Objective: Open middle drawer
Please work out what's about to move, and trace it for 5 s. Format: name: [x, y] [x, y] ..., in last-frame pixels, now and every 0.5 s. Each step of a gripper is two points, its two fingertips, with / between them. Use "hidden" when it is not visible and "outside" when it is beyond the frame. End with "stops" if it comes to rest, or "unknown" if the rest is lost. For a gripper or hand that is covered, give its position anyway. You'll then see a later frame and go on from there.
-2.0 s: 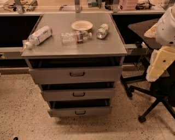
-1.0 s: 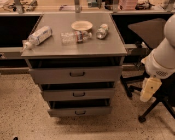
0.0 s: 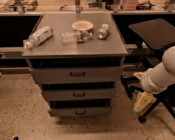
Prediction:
robot gripper: [134, 74]/[136, 110] [115, 79]/[119, 112] [108, 83]/[114, 113] [108, 85]/[114, 113] [107, 88]/[115, 113] [107, 88]/[114, 111] [105, 87]/[111, 107] [104, 87]/[108, 104] [104, 88]/[107, 103] [104, 89]/[108, 105] [103, 89]/[109, 108]

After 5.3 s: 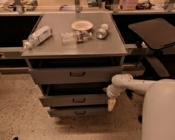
grey drawer with black handle: [78, 95] [78, 95] [78, 95] [78, 97] [78, 99] [78, 99] [78, 99] [78, 100] [78, 101] [78, 102] [78, 104]
robot gripper: [103, 89]/[110, 110] [102, 89]/[108, 111] [100, 93]/[104, 111] [100, 97]/[103, 109] [100, 100]/[104, 112] [99, 96]/[107, 116] [97, 95]/[106, 119] [94, 101]/[102, 124] [94, 105]/[100, 126] [93, 107]/[99, 125] [92, 108]/[98, 126]

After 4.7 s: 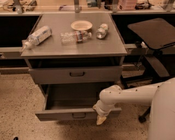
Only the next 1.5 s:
grey drawer with black handle: [78, 103] [78, 105] [78, 107] [78, 108]
robot gripper: [93, 107]/[98, 124] [92, 108]/[98, 128] [90, 109]/[99, 131] [89, 109]/[99, 133]

